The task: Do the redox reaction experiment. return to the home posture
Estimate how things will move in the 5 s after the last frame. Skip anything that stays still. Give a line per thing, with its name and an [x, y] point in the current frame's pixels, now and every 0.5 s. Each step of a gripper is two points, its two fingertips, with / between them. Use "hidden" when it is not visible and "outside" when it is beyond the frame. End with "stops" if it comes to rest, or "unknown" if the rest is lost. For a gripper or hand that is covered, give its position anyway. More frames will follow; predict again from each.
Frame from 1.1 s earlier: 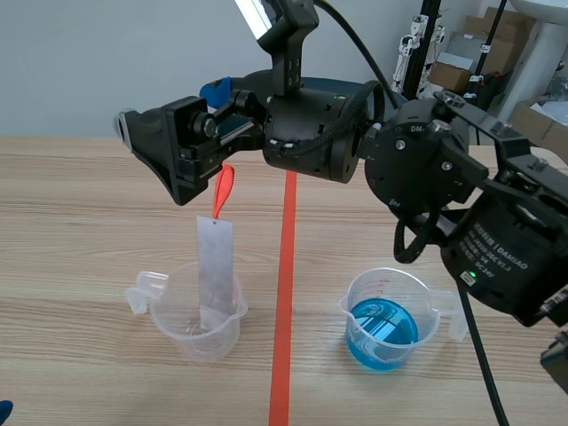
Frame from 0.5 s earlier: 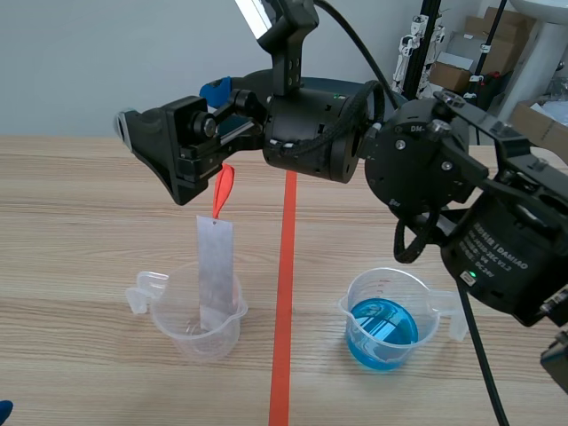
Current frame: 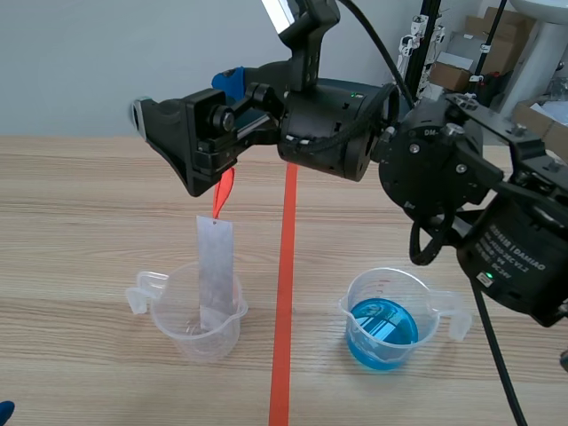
robot's left gripper: [15, 417]/outside [26, 422]/outside outside outside outside/[51, 300] [1, 174]/[85, 264] [30, 188]/[103, 291] [14, 169]/[85, 276] stops
robot's right gripper: [149, 103]/[224, 83] [255, 39]/[320, 17] outside outside [564, 147]/outside [535, 133]/outside [447, 193]/[556, 125] [430, 204]/[540, 137] [432, 199]/[544, 132] [438, 187]/[553, 121] [438, 187]/[553, 121]

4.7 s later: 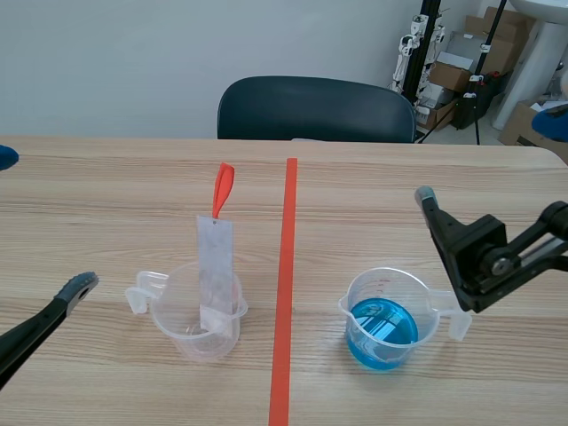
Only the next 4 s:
robot's right gripper: [438, 187]/[553, 121] [438, 187]/[553, 121] [440, 196]/[553, 131] stops

